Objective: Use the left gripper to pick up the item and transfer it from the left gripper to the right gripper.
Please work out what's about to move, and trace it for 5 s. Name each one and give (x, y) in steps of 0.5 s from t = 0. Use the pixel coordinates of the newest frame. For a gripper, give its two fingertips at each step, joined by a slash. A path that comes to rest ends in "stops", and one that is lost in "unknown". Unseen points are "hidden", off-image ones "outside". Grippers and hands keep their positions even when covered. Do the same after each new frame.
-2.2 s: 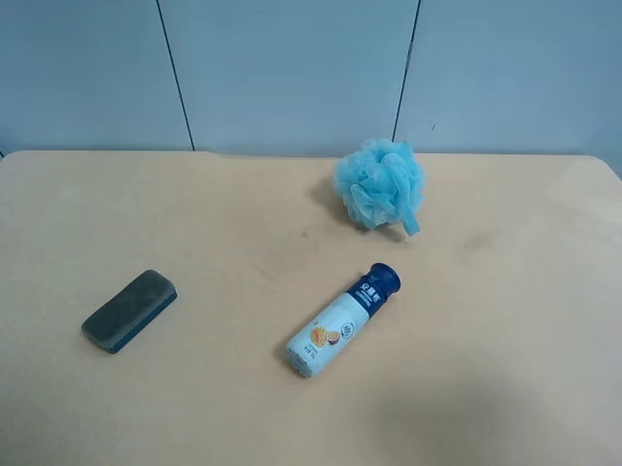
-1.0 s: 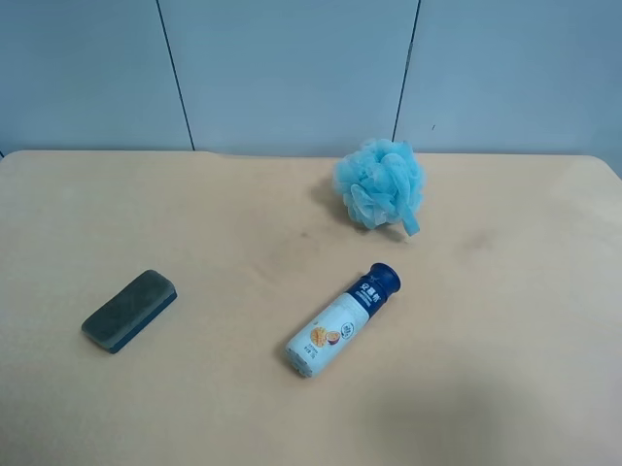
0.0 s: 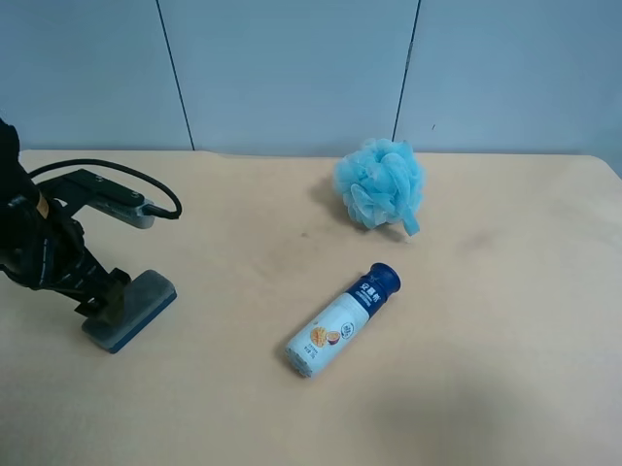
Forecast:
dark gray and blue board eraser: (129, 311) (129, 311) (131, 311) (123, 300) (106, 273) (108, 247) (169, 275) (189, 272) (190, 276) (206, 242) (222, 207)
left gripper: (119, 319)/(89, 287) (144, 336)/(109, 299) (146, 332)/(111, 301) (139, 320)/(105, 291) (120, 296)/(89, 265) (109, 274)/(82, 231) (165, 310)/(143, 262) (181, 308)/(161, 257) (185, 311)/(163, 258) (202, 277)/(180, 224) (219, 242)/(196, 189)

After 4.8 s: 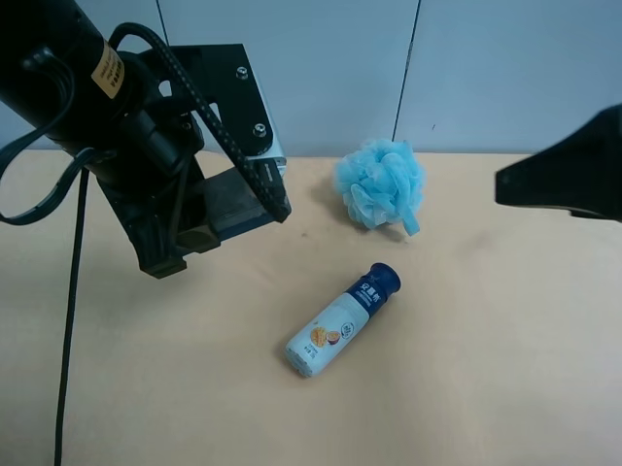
dark gray and blue board eraser: (222, 207) (223, 208) (226, 211) (232, 209) (248, 208) (253, 211) (253, 211) (253, 211) (253, 211) (254, 221) (255, 223)
left gripper: (219, 242)/(196, 189) (219, 242)/(196, 189) (222, 246)/(199, 192) (228, 245)/(205, 191) (246, 243)/(221, 189) (252, 246)/(227, 191) (248, 249)/(221, 183) (240, 258)/(209, 164) (139, 239)/(91, 136) outside outside
right gripper: (497, 187)/(570, 206) (386, 110)/(412, 169) (322, 109)/(346, 176) (290, 123)/(317, 189) (264, 147)/(289, 215) (256, 170)/(279, 218) (264, 191)/(276, 209) (263, 190)/(276, 209) (263, 190)/(276, 209) (265, 200)/(278, 218) (265, 202)/(278, 220)

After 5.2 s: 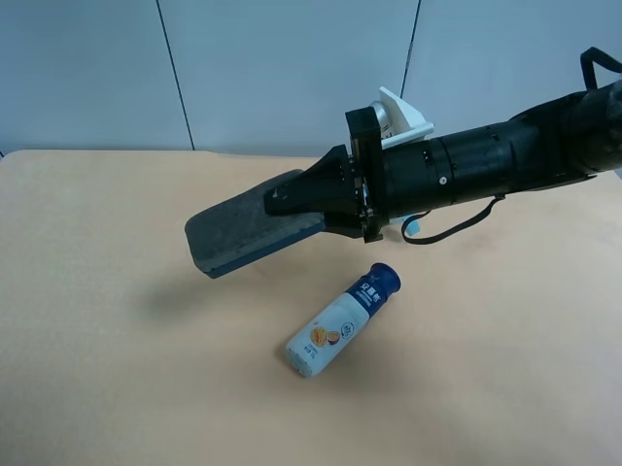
dark gray and blue board eraser: (255, 223) (258, 222) (262, 219) (314, 214) (396, 226) (470, 260) (502, 273) (506, 261) (503, 270) (499, 273) (498, 274)
right gripper: (265, 202)/(278, 220) (267, 201)/(279, 219) (270, 199)/(283, 217) (318, 195)/(331, 211) (396, 206)/(409, 221) (467, 241)/(480, 252) (496, 257)/(509, 263) (493, 243)/(521, 247) (478, 239)/(539, 237) (485, 237)/(555, 236) outside

